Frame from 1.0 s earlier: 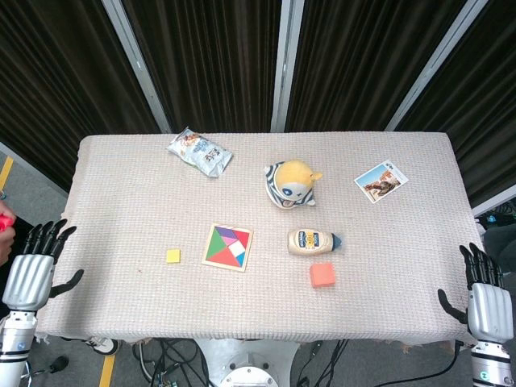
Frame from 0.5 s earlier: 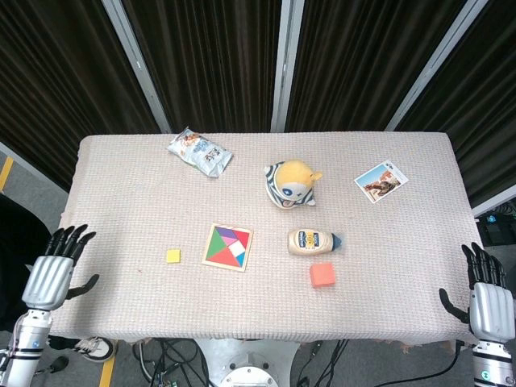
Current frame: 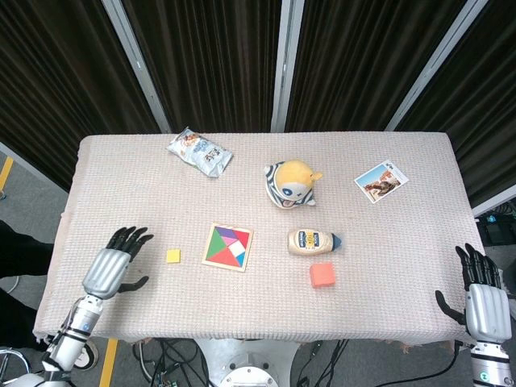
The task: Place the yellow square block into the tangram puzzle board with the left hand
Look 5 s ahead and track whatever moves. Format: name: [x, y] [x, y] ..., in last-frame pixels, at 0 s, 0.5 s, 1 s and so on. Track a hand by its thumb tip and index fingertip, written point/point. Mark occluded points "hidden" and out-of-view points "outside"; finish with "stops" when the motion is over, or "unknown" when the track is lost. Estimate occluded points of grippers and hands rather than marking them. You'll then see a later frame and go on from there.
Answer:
yellow square block: [173, 256] [173, 256] [173, 256] [173, 256] [173, 256] [176, 255] [193, 254] [218, 248] [232, 248] [237, 247] [237, 248]
left robot hand: [148, 278]/[152, 236] [167, 275]/[173, 239] [175, 273]/[180, 243] [175, 269]/[177, 246] [174, 266]/[176, 249] [176, 263]/[179, 249] [192, 262]/[197, 246] [214, 256]/[224, 242] [227, 253]/[239, 242] [231, 251]/[246, 239] [231, 252]/[246, 241]

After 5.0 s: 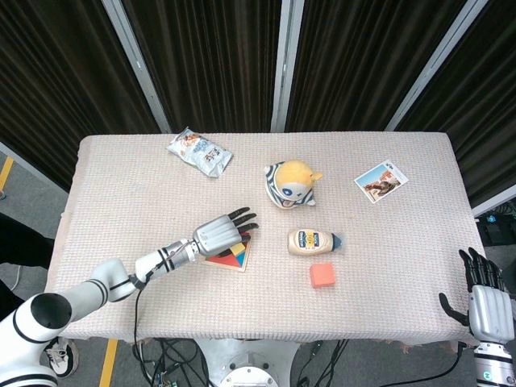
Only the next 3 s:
left robot hand: [231, 252]/[246, 241] [231, 250]/[245, 239] [228, 251]/[245, 240] [230, 253]/[248, 242] [225, 250]/[248, 234] [174, 243]/[190, 216] [110, 240]/[109, 204]

